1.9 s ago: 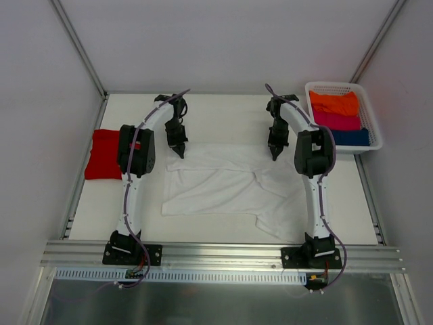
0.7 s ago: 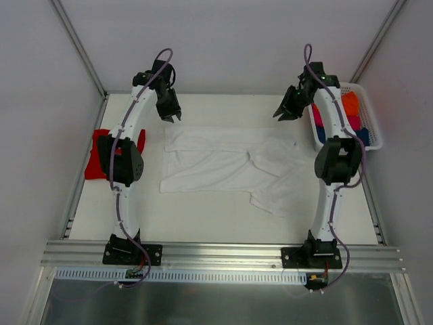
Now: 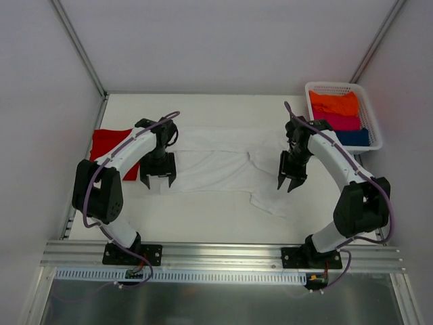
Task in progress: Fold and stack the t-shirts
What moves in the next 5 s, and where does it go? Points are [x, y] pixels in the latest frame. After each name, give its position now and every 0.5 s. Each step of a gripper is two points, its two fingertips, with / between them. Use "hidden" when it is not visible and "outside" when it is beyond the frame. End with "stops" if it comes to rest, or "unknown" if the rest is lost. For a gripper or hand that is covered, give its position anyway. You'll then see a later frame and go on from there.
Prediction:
robot's left gripper: [151, 187]/[169, 186] [148, 204]/[166, 199] [159, 193]/[175, 190] [163, 190]/[178, 187] [158, 183]/[174, 181] [158, 192]/[173, 190] [160, 195]/[174, 193] stops
robot's right gripper: [279, 188]/[288, 191] [282, 211]/[292, 214] [276, 204]/[285, 207] [280, 200]/[290, 203] [282, 204]/[291, 205] [280, 200]/[289, 201] [283, 201]/[292, 202] [280, 207]/[290, 208] [283, 220]/[292, 221] [281, 216]/[291, 216] [275, 207]/[285, 209]

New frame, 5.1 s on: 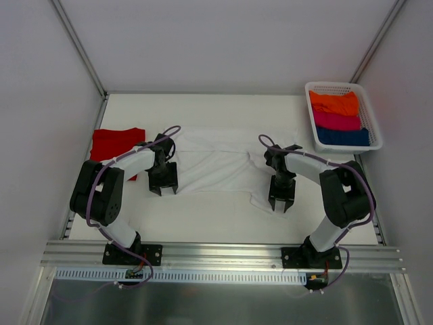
white t-shirt: [234, 164] [233, 165] [232, 165] [230, 166] [229, 163] [227, 159] [225, 154] [224, 151] [224, 148] stops
robot's left gripper: [163, 194]/[176, 192] [168, 190]/[175, 189] [168, 193]/[169, 193] [164, 191]/[166, 191] [168, 178]/[170, 178] [164, 172]/[165, 172] [166, 160]/[167, 160] [162, 155]/[163, 155] [164, 144]/[166, 143] [152, 141]/[173, 137] [163, 131]/[174, 128]
robot's right gripper: [275, 209]/[284, 211] [274, 212]/[277, 212] [274, 211]/[274, 211] [281, 206]/[281, 206] [276, 189]/[276, 189] [269, 169]/[269, 169] [276, 163]/[277, 163] [276, 151]/[276, 151] [276, 147]/[277, 147] [270, 138]/[279, 139] [280, 125]/[283, 125]

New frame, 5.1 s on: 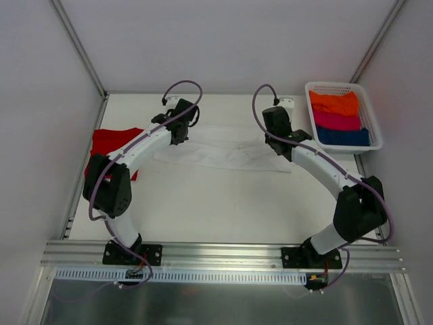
white t-shirt: [224, 148] [224, 148] [224, 148] [223, 148] [221, 147] [220, 146] [218, 146] [218, 148] [217, 150] [222, 159] [229, 170]
robot's left gripper: [173, 139]/[174, 139] [184, 152]/[184, 152] [184, 152]/[184, 152] [183, 152]/[183, 152] [182, 152]/[183, 152] [181, 154]/[181, 154] [178, 157]/[178, 157] [178, 162]/[179, 162] [181, 166]/[182, 166] [191, 183]/[192, 183] [220, 203]/[220, 204]
robot's right gripper: [276, 135]/[276, 135] [266, 147]/[266, 147] [260, 154]/[260, 154] [254, 158]/[254, 158] [248, 157]/[248, 157] [248, 137]/[248, 137] [250, 144]/[250, 144] [265, 140]/[265, 140] [259, 153]/[259, 153] [259, 147]/[259, 147] [262, 144]/[262, 144]

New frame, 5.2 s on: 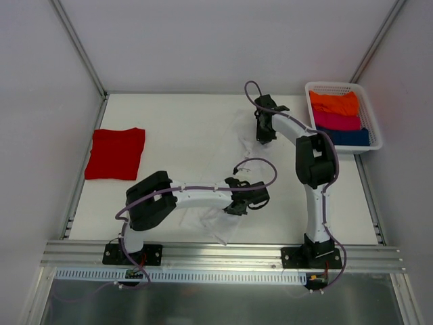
white t-shirt: [232, 175] [239, 174] stops
robot's left gripper: [234, 210]/[234, 210] [261, 200]/[262, 200] [231, 187]/[232, 187] [212, 203]/[213, 203] [203, 208]/[204, 208] [212, 213]/[212, 213] [225, 216]/[225, 216] [231, 208]/[232, 208] [210, 181]/[235, 187] [193, 190]/[217, 196] [192, 195]/[216, 201]
robot's right gripper: [264, 143]/[264, 143] [269, 137]/[270, 137] [271, 128]/[276, 128] [263, 143]/[265, 143] [265, 131]/[265, 131] [264, 141]/[264, 141] [255, 135]/[255, 135] [251, 136]/[253, 136] [261, 123]/[272, 121] [260, 218]/[269, 217] [241, 225]/[250, 223]

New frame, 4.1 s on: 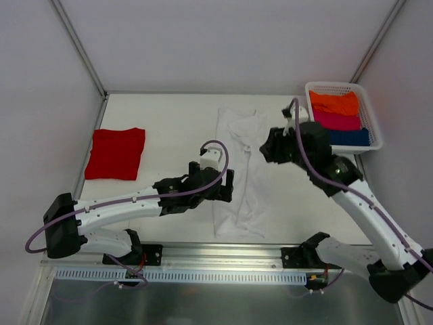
robot's left gripper: [208, 181]/[232, 187] [192, 192]/[216, 197] [192, 195]/[216, 201] [189, 197]/[212, 202] [186, 199]/[209, 204] [185, 200]/[208, 205] [186, 206]/[209, 212] [188, 207]/[211, 211] [181, 224]/[200, 225] [188, 229]/[204, 230] [196, 232]/[211, 233]
robot's right gripper: [260, 149]/[271, 147] [257, 221]/[265, 219] [239, 226]/[248, 223] [240, 222]/[246, 220] [237, 223]/[238, 222] [217, 230]/[219, 230] [220, 241]/[225, 239] [219, 242]/[230, 236] [246, 237]/[259, 234] stops

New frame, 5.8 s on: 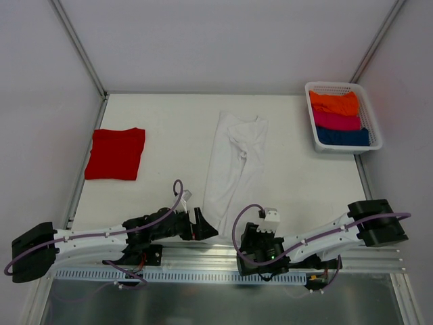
white t-shirt: [235, 176] [235, 176] [235, 176] [235, 177] [235, 180] [237, 177] [238, 171] [239, 164] [238, 160] stops
robot's left gripper: [203, 231]/[217, 231] [205, 231]/[219, 231] [208, 233]/[222, 233] [210, 238]/[210, 238] [213, 241]/[214, 241] [208, 232]/[209, 232] [210, 211]/[211, 211] [218, 187]/[218, 187] [222, 163]/[223, 163] [206, 157]/[228, 160] [218, 157]/[219, 157]
robot's right gripper: [242, 236]/[255, 237] [241, 236]/[254, 237] [240, 236]/[253, 237] [245, 237]/[247, 237] [244, 240]/[244, 240] [248, 232]/[248, 232] [254, 218]/[254, 218] [255, 197]/[255, 197] [254, 172]/[254, 172] [245, 164]/[267, 164] [253, 158]/[253, 158]

